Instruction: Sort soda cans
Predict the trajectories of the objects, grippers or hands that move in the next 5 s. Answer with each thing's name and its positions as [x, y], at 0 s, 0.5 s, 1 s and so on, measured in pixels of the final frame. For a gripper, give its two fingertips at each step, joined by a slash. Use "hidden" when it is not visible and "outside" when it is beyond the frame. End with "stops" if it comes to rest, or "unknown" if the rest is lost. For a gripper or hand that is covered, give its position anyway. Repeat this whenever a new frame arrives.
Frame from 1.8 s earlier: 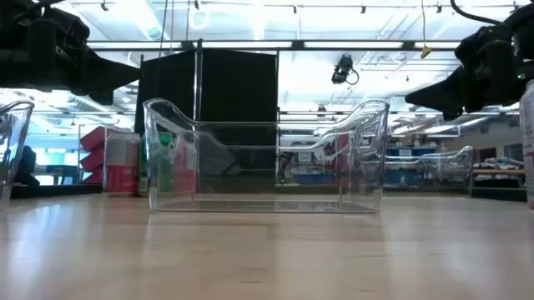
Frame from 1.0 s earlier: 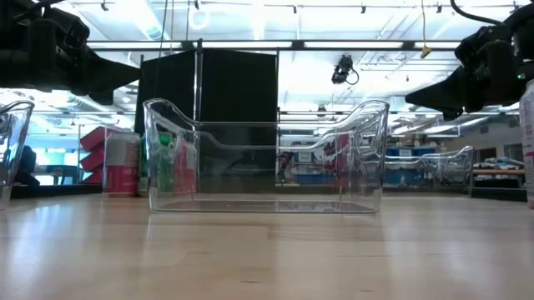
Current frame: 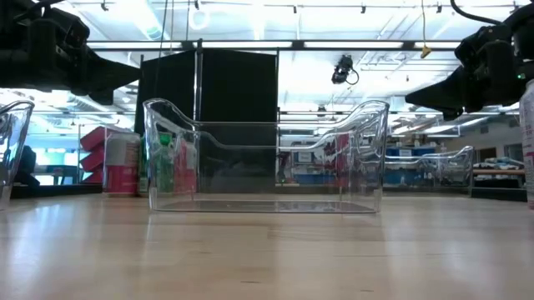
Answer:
robot's left gripper: [142, 75]/[142, 74] [142, 73]/[142, 73] [142, 73]/[142, 73] [142, 63]/[142, 62] [143, 65]/[142, 65] [143, 65]/[142, 65] [142, 76]/[142, 76] [142, 81]/[142, 81] stops
robot's right gripper: [406, 101]/[406, 101] [406, 100]/[406, 100] [405, 59]/[405, 59] [393, 59]/[392, 62] [423, 18]/[412, 38] [508, 4]/[468, 47] outside/[525, 83] outside/[531, 96] outside/[532, 113] [506, 106]/[483, 117] [502, 110]/[478, 122]

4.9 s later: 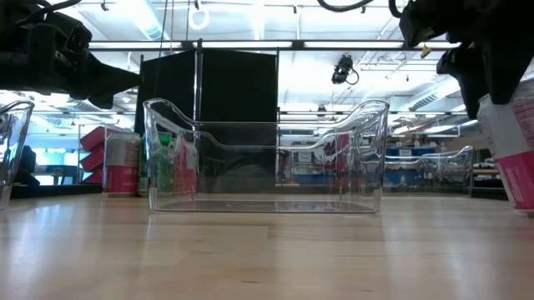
robot's right gripper: [501, 110]/[478, 121] [514, 73]/[484, 94] outside/[529, 91] outside/[530, 125] [478, 127]/[455, 136] [491, 82]/[465, 99] outside/[496, 96] outside/[499, 109] [532, 88]/[488, 102] outside/[519, 110] outside/[526, 135]

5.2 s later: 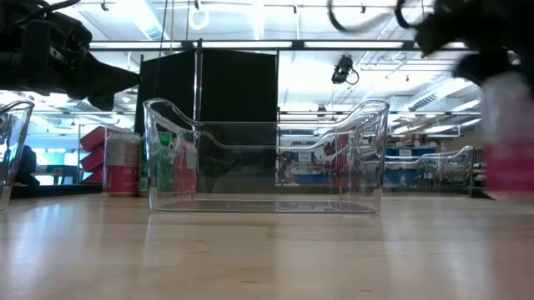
pink and white soda can: [511, 136] [411, 89] [406, 109] [403, 135] [400, 143] [398, 146] [401, 151] [409, 160] [416, 168] stops
robot's right gripper: outside/[502, 121] [391, 62]/[400, 68] [398, 99]/[417, 99] [393, 126]/[412, 125] [396, 137]/[418, 136] [390, 135]/[411, 136] [396, 135]/[418, 135] [399, 143]/[421, 142] [403, 159]/[425, 158] [398, 160]/[427, 159] [396, 150]/[419, 149]

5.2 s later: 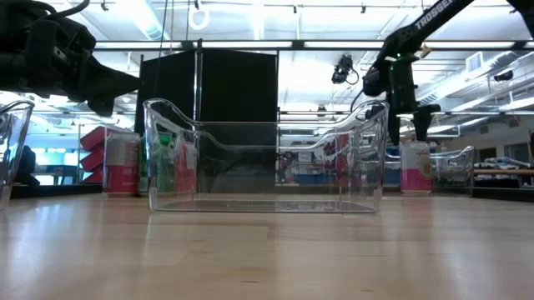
pink and white soda can: [416, 168] [416, 168] [416, 168] [416, 168] [418, 168] [424, 168] stops
robot's left gripper: [142, 86]/[142, 85] [142, 86]/[141, 86] [142, 86]/[141, 86] [142, 86]/[141, 86] [142, 86]/[141, 86] [142, 86]/[141, 86] [142, 86]/[141, 86] [142, 86]/[141, 86] [141, 86]/[141, 85] [150, 68]/[150, 68] [142, 66]/[142, 65]
robot's right gripper: [395, 144]/[417, 142] [374, 126]/[388, 127] [373, 137]/[373, 137] [392, 163]/[392, 163] [408, 168]/[408, 168] [423, 164]/[423, 164] [421, 166]/[421, 166] [411, 165]/[411, 165] [409, 157]/[409, 157] [370, 104]/[370, 104] [328, 73]/[328, 73]

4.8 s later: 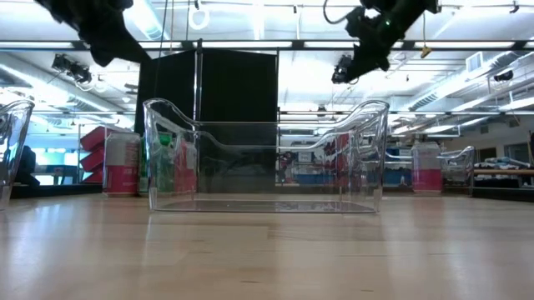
pink and white soda can: [122, 164] [122, 164] [122, 164] [122, 164] [122, 164] [122, 164] [120, 164] [115, 163] [105, 161] [101, 158] [143, 151]
robot's left gripper: [151, 62]/[151, 62] [122, 86]/[122, 86] [112, 106]/[113, 105] [115, 117]/[123, 119] [116, 125]/[126, 129] [117, 134]/[128, 137] [122, 141]/[132, 145] [114, 142]/[122, 145] [99, 129]/[104, 130] [102, 128]/[105, 127] [134, 96]/[139, 90]
robot's right gripper: [342, 80]/[342, 80] [312, 67]/[313, 68] [306, 74]/[307, 75] [305, 72]/[306, 74] [303, 71]/[304, 72] stops

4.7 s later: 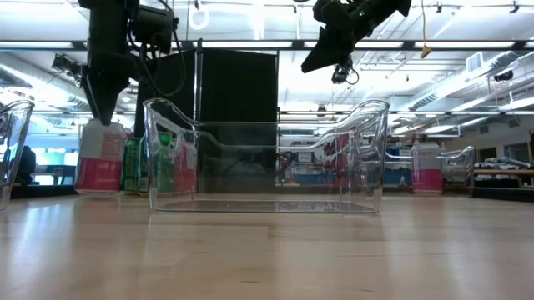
pink and white soda can: [427, 168] [427, 168] [427, 168] [427, 168] [427, 168] [411, 168] [390, 167] [390, 167] [384, 167] [358, 166] [340, 165]
pink and white soda can: [101, 157] [171, 147] [241, 136] [269, 145] [255, 137] [251, 129] [249, 116] [257, 92] [261, 89] [275, 94] [295, 118]
clear plastic bin: [412, 172] [412, 172] [412, 172] [412, 172] [412, 172] [392, 171] [365, 170] [365, 170] [359, 170] [329, 169] [304, 168]
robot's left gripper: [103, 125]/[106, 123] [163, 83]/[168, 75] [245, 94]/[250, 89] [262, 118]/[266, 115] [248, 109]/[252, 106] [246, 109]/[249, 106] [244, 85]/[247, 80] [249, 65]/[252, 59] [250, 65]/[253, 59] [267, 64]/[271, 58] [287, 98]/[290, 95]
robot's right gripper: [302, 67]/[302, 69] [308, 57]/[309, 59] [329, 30]/[329, 32] [350, 62]/[351, 63] [369, 136]/[369, 136] [330, 145]/[330, 145] [344, 90]/[344, 90] [409, 119]/[409, 119] [411, 155]/[411, 155] [376, 157]/[376, 157] [366, 145]/[366, 145]

